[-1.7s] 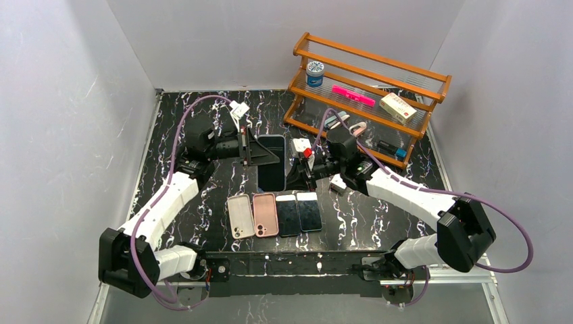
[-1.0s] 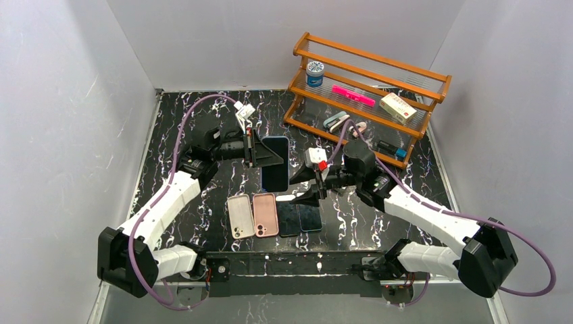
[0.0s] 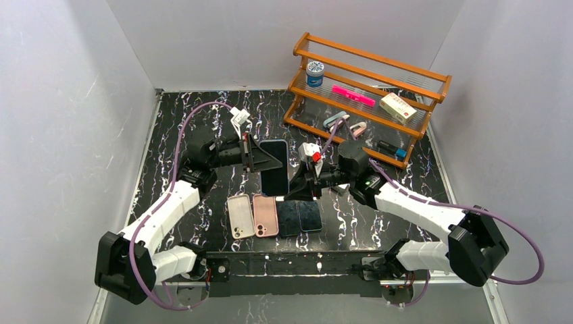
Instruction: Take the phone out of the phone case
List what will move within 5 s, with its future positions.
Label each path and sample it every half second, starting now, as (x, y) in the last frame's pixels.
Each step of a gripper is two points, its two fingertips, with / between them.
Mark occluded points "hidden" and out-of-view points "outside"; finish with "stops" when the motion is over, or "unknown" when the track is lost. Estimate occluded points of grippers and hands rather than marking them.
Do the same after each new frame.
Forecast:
dark smartphone with blue edges: (274, 167) (278, 167) (275, 160) (271, 155) stops
clear phone case with white ring: (274, 167) (278, 167) (275, 160) (271, 155) stops
robot's left gripper: (282, 164)/(282, 164) (287, 165)/(287, 165) (285, 156)/(286, 156) (275, 151)/(275, 150) (276, 147)/(276, 147) (275, 144)/(275, 144) (275, 146)/(275, 146) (278, 151)/(278, 151) (278, 151)/(278, 151) (278, 151)/(278, 151) (278, 146)/(278, 145)
robot's right gripper: (284, 197)/(283, 190) (283, 194)/(283, 189) (285, 186)/(286, 180) (294, 174)/(301, 166) (290, 172)/(293, 172) (288, 171)/(290, 171) (285, 175)/(287, 175) (285, 171)/(286, 171) (291, 175)/(294, 176) (290, 176)/(293, 177) (289, 171)/(291, 172)

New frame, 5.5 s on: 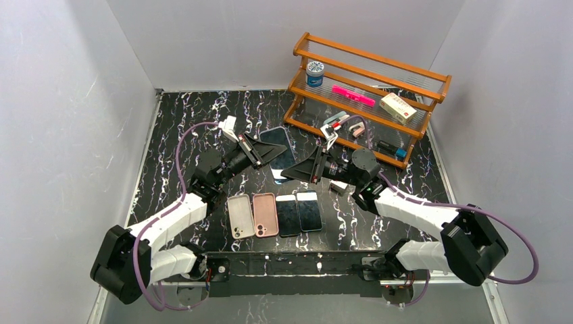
dark smartphone with blue edges: (278, 155) (277, 157) (284, 153) (289, 148) (288, 149) (286, 151) (285, 154) (292, 160) (287, 167) stops
clear phone case with white ring: (278, 155) (277, 157) (284, 153) (289, 148) (288, 149) (285, 151) (279, 155) (252, 168) (248, 169) stops
robot's left gripper: (286, 148)/(286, 148) (291, 156)/(292, 154) (282, 161)/(286, 158) (269, 170)/(276, 166) (275, 175)/(280, 171) (281, 172)/(284, 169) (277, 168)/(277, 168) (249, 180)/(250, 180) (246, 181)/(246, 180) (241, 188)/(247, 185) (227, 187)/(246, 181)
robot's right gripper: (282, 171)/(283, 171) (282, 171)/(282, 171) (289, 166)/(290, 166) (292, 162)/(292, 162) (291, 163)/(291, 163) (288, 164)/(288, 165) (288, 167)/(288, 168) (294, 172)/(295, 173) (288, 176)/(289, 176) (288, 179)/(292, 181) (293, 174)/(310, 180)

